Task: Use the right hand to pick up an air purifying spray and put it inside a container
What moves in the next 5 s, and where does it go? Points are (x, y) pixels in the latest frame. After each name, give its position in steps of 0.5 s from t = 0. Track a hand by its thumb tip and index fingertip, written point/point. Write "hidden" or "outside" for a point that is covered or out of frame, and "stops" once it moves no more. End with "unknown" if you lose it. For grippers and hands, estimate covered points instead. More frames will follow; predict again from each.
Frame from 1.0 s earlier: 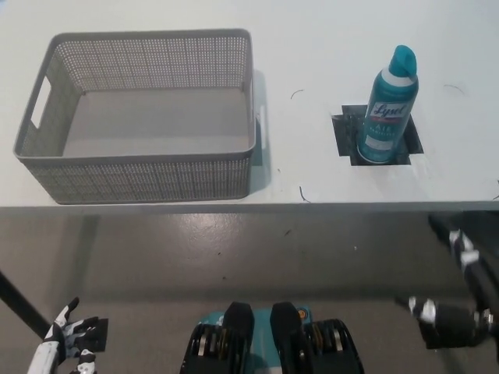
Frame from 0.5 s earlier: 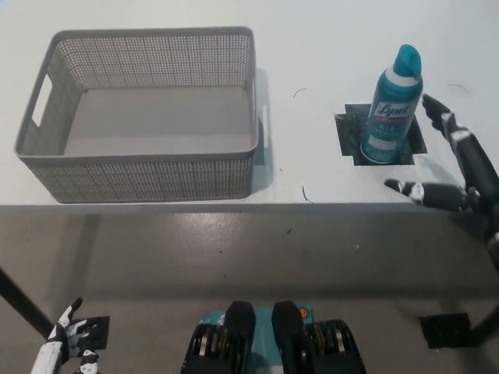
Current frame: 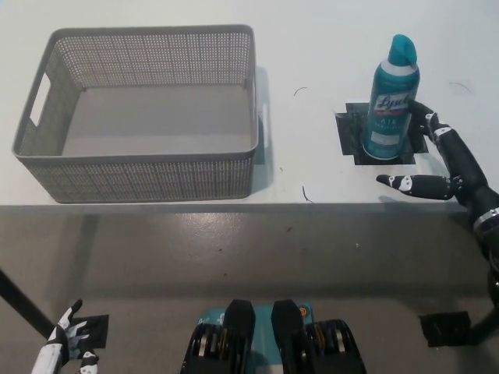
teal Lysol spray can: (392, 102) (396, 106) (396, 106) (396, 106) (396, 106) (398, 100) (417, 62) (425, 9) hidden (212, 35) (184, 95)
left robot hand: (83, 344)/(81, 300) (83, 344)/(80, 300) (83, 344)/(80, 300) (82, 342)/(80, 298) (82, 341)/(80, 297) (83, 335)/(81, 291) (84, 332)/(82, 286) (89, 330)/(88, 285) (97, 328)/(96, 284) (99, 329)/(100, 285) (102, 329)/(104, 286)
right robot hand: (377, 178)/(409, 101) (381, 185)/(423, 115) (387, 168)/(434, 100) (385, 140)/(436, 75) (385, 141)/(423, 92) (373, 115)/(415, 95) (388, 57)/(426, 61) (403, 0)/(445, 3) outside (181, 51)/(224, 21) (154, 101)/(178, 42)

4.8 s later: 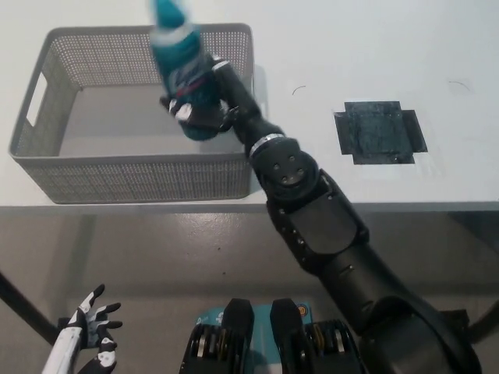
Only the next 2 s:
teal Lysol spray can: (186, 72) (181, 129) (185, 125) stops
left robot hand: (101, 328)/(104, 285) (103, 330)/(104, 287) (101, 332)/(103, 289) (100, 339)/(102, 296) (100, 353)/(97, 311)
right robot hand: (161, 100)/(191, 53) (143, 103)/(157, 26) (192, 63)/(220, 4) (315, 200)/(347, 127) (402, 345)/(409, 291)

